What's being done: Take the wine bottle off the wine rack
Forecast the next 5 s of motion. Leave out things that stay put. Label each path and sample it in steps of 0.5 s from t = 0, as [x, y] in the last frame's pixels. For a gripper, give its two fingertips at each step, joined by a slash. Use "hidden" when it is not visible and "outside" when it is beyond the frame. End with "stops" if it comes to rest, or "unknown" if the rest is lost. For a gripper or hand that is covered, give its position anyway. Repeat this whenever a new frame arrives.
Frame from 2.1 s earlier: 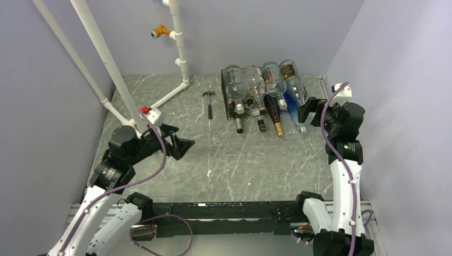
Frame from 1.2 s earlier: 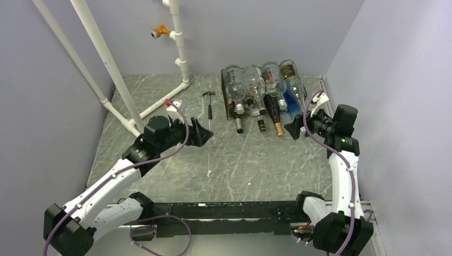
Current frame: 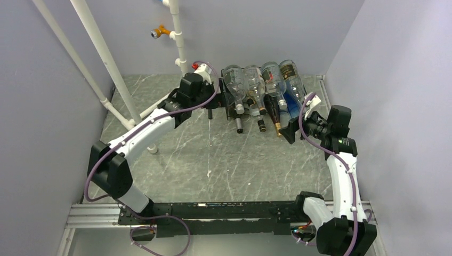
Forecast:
robot's left gripper: [219, 101]/[236, 99] [215, 101]/[234, 97] [216, 102]/[236, 100] [221, 93]/[241, 91] [227, 104]/[243, 101] [229, 103]/[242, 100] [233, 103]/[243, 102] stops

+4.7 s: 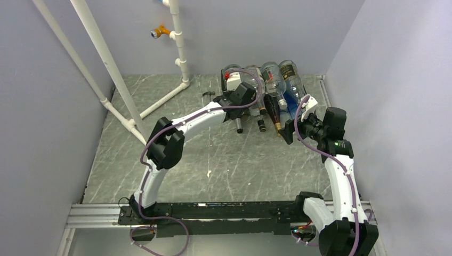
clear glass bottle with silver cap: [235, 87] [235, 87] [236, 87] [234, 87] [230, 86] [226, 87] [224, 90] [222, 97] [222, 108] [221, 124] [223, 139]
robot's left gripper: [235, 103]/[242, 102] [234, 103]/[241, 103] [232, 105]/[239, 104] [231, 105]/[238, 104] [225, 105]/[233, 105] [223, 107]/[230, 106] [220, 111]/[227, 110] [217, 117]/[224, 118] [215, 130]/[222, 131] [212, 145]/[218, 146] [211, 160]/[217, 161]
robot's right gripper: [279, 130]/[295, 119] [279, 130]/[295, 119] [279, 130]/[295, 119] [279, 130]/[295, 119] [279, 130]/[295, 119] [279, 130]/[295, 119] [279, 130]/[295, 119] [279, 131]/[295, 120] [279, 131]/[295, 120] [276, 135]/[290, 121] [271, 152]/[279, 132]

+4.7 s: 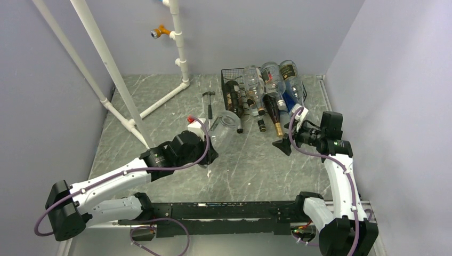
clear glass bottle with silver cap: [221, 133] [224, 145] [227, 158] [231, 164] [234, 168] [235, 169] [236, 168] [238, 167] [240, 164] [242, 160] [242, 159]
robot's left gripper: [211, 152]/[217, 154] [211, 166]/[217, 167] [214, 175]/[220, 176] [219, 179]/[226, 180] [223, 180]/[229, 181] [222, 179]/[229, 180] [222, 178]/[229, 178] [226, 173]/[237, 173] [230, 170]/[241, 170] [229, 169]/[242, 170] [226, 164]/[238, 170]
robot's right gripper: [273, 143]/[284, 126] [271, 158]/[275, 137] [267, 168]/[266, 145] [256, 172]/[250, 150] [252, 175]/[245, 155] [250, 173]/[244, 155] [249, 172]/[244, 155] [251, 172]/[245, 154] [253, 173]/[248, 155] [255, 175]/[251, 157] [260, 177]/[255, 158]

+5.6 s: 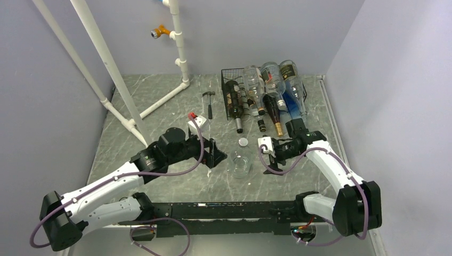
clear glass bottle with silver cap: [242, 160] [242, 160] [242, 160] [242, 160] [242, 160] [242, 160] [242, 160] [242, 160] [238, 158] [232, 155] [223, 149]
robot's left gripper: [212, 144]/[226, 155] [199, 135]/[215, 148] [209, 137]/[221, 153] [222, 137]/[233, 157] [235, 136]/[246, 157] [242, 138]/[252, 154] [246, 139]/[253, 152] [248, 142]/[252, 149] [244, 141]/[249, 148] [238, 138]/[242, 144] [228, 131]/[233, 136]
robot's right gripper: [264, 173]/[261, 153] [270, 161]/[275, 141] [273, 157]/[281, 138] [273, 156]/[281, 137] [273, 156]/[281, 137] [274, 156]/[281, 137] [274, 157]/[281, 138] stops

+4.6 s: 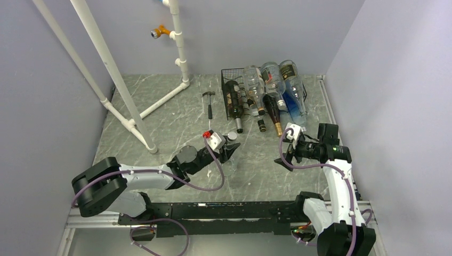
clear glass bottle with silver cap: [230, 154] [220, 147] [210, 139] [203, 128] [199, 118] [197, 110] [195, 102] [193, 95] stops
robot's left gripper: [235, 137]/[240, 142] [224, 129]/[230, 134] [214, 117]/[219, 121] [204, 104]/[210, 107] [196, 95]/[203, 97] [191, 84]/[198, 85] [188, 73]/[195, 74] [186, 71]/[192, 71] [184, 72]/[191, 71] [184, 73]/[191, 72] [176, 68]/[196, 67]

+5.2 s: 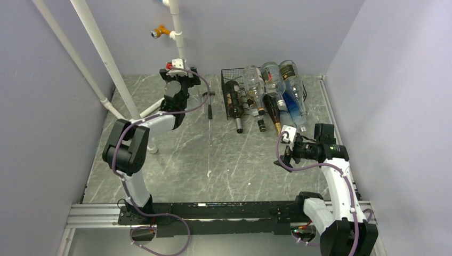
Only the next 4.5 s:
robot's left gripper: [175, 69]/[195, 67] [175, 72]/[195, 71] [173, 74]/[194, 71] [174, 79]/[195, 78] [187, 94]/[205, 97] [193, 98]/[210, 102] stops
robot's right gripper: [274, 162]/[281, 142] [274, 162]/[281, 142] [274, 162]/[281, 142] [274, 162]/[280, 142] [277, 145]/[285, 125] [275, 119]/[287, 105] [258, 110]/[271, 98] [251, 103]/[268, 95] stops

